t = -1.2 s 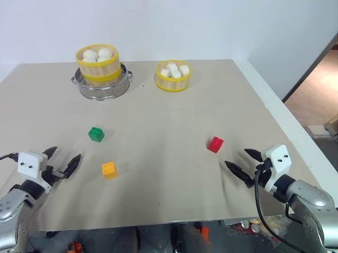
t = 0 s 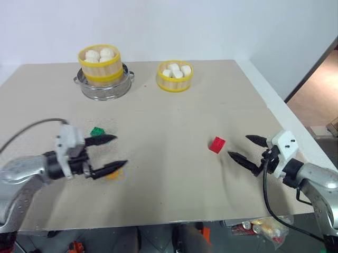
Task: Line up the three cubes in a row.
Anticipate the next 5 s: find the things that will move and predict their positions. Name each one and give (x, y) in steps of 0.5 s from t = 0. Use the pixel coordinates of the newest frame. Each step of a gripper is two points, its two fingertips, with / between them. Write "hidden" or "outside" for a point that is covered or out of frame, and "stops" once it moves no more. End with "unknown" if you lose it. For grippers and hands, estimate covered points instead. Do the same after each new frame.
red cube: (217, 145) (216, 145) (215, 145) (200, 147) (183, 150) (180, 153) stops
green cube: (98, 134) (96, 134) (96, 134) (95, 135) (94, 135) (93, 135) (92, 135) (93, 135) (92, 135) (91, 135) (117, 140)
left gripper: (118, 137)/(128, 161) (147, 143)/(151, 169) (148, 147)/(152, 173) (142, 149)/(147, 174) (136, 149)/(142, 174) (134, 148)/(141, 172) (113, 133)/(126, 150) (81, 117)/(102, 125) (83, 126)/(100, 131) (88, 131)/(99, 136) (117, 135)/(125, 144)
right gripper: (245, 136)/(228, 152) (224, 133)/(214, 151) (217, 137)/(209, 147) (199, 140)/(195, 150) (179, 143)/(178, 155) (174, 141)/(175, 157) (173, 133)/(174, 154) (175, 126)/(174, 150) (175, 124)/(173, 148) (176, 124)/(174, 148) (177, 122)/(175, 147)

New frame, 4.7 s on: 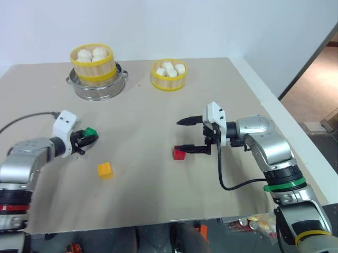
green cube: (90, 134) (135, 144) (151, 151) (152, 154) (154, 156) (153, 157) (152, 157) stops
yellow cube: (106, 171) (104, 171) (105, 170) (105, 169) (105, 169) (104, 169) (102, 170) (102, 171) (101, 172) (101, 170) (117, 159)
left gripper: (89, 131)/(99, 137) (136, 137)/(142, 149) (152, 145)/(156, 157) (153, 147)/(158, 160) (153, 142)/(157, 157) (149, 130)/(153, 151) (118, 140)/(122, 166) (102, 154)/(106, 179) (102, 158)/(106, 182) (104, 162)/(109, 176) (121, 152)/(125, 166)
right gripper: (176, 123)/(174, 148) (178, 122)/(175, 145) (183, 124)/(180, 147) (185, 124)/(182, 148) (186, 124)/(182, 148) (187, 124)/(183, 148) (190, 126)/(187, 150) (190, 128)/(187, 151) (185, 130)/(185, 154) stops

